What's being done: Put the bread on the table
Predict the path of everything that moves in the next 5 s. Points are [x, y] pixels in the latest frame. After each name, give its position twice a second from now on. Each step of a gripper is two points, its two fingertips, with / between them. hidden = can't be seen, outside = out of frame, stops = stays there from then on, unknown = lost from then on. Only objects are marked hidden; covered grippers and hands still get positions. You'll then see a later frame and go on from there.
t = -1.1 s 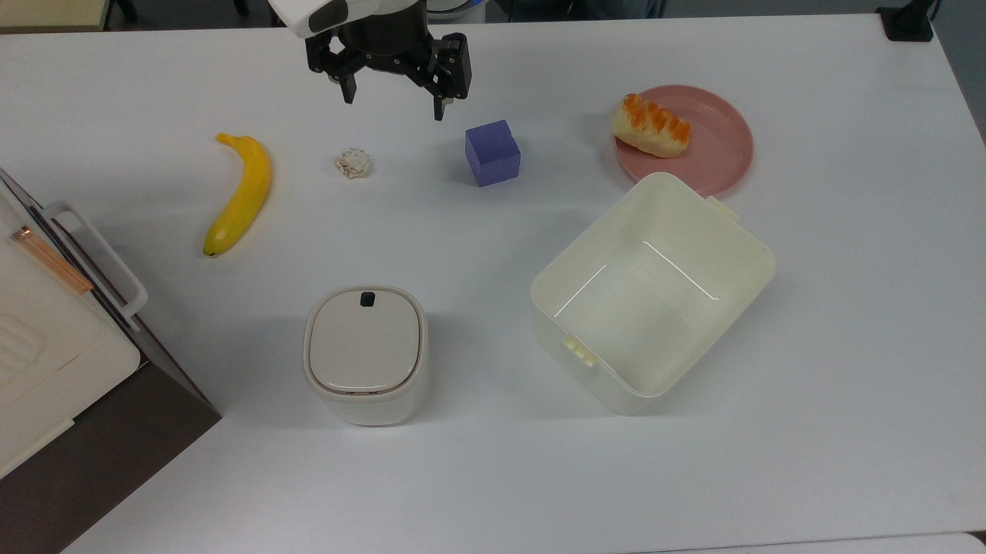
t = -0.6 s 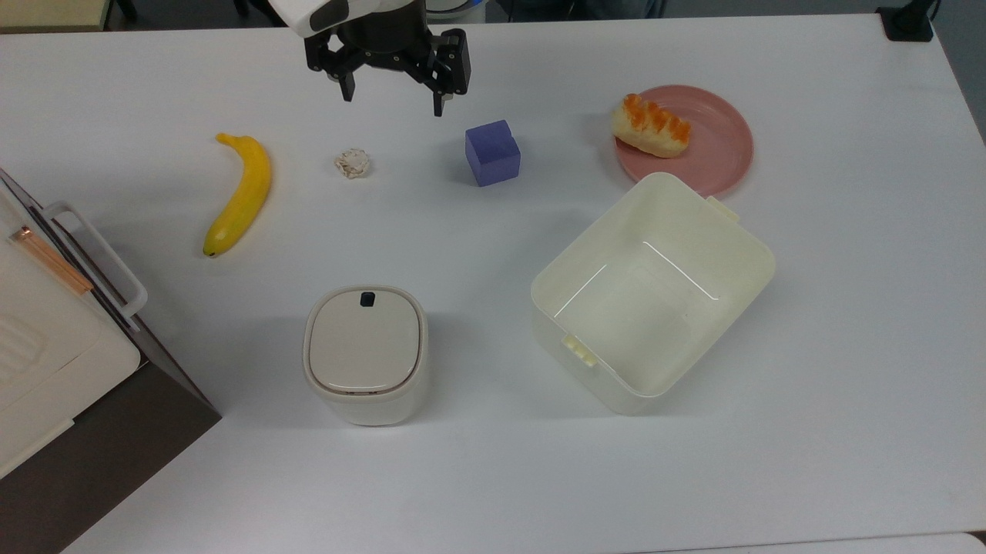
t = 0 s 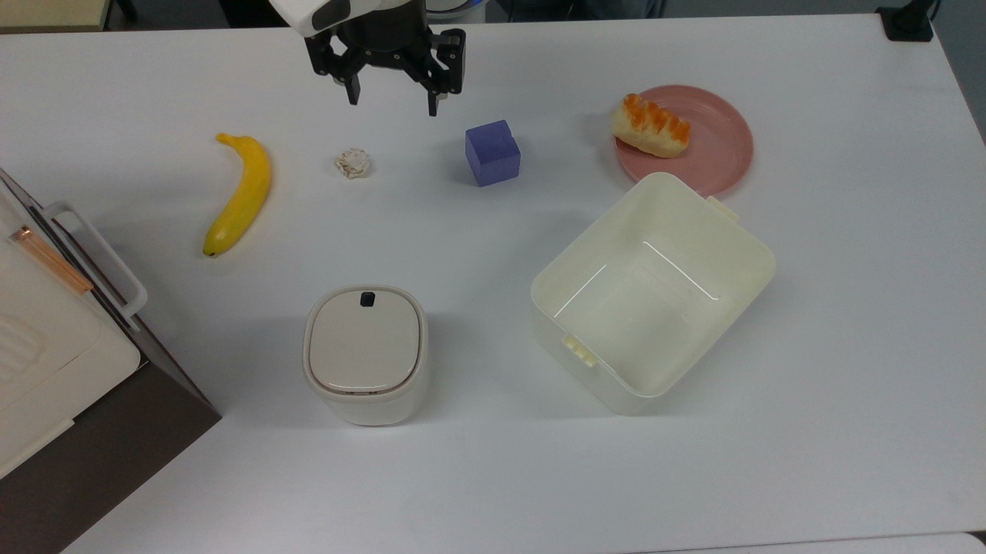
golden bread roll: [650, 126] [650, 126] [650, 126] [650, 126] [650, 126] [650, 127] [650, 128] [652, 130] [637, 130] [535, 137] [455, 193]
gripper: [358, 98]/[430, 108] [369, 102]/[432, 109] [471, 112]/[537, 105] [566, 104]/[623, 84] [621, 114]/[651, 73] [638, 123]/[650, 73] [648, 132]/[660, 90] [643, 139]/[654, 120] [647, 131]/[657, 118] [517, 141]/[534, 130] [432, 199]/[469, 187]

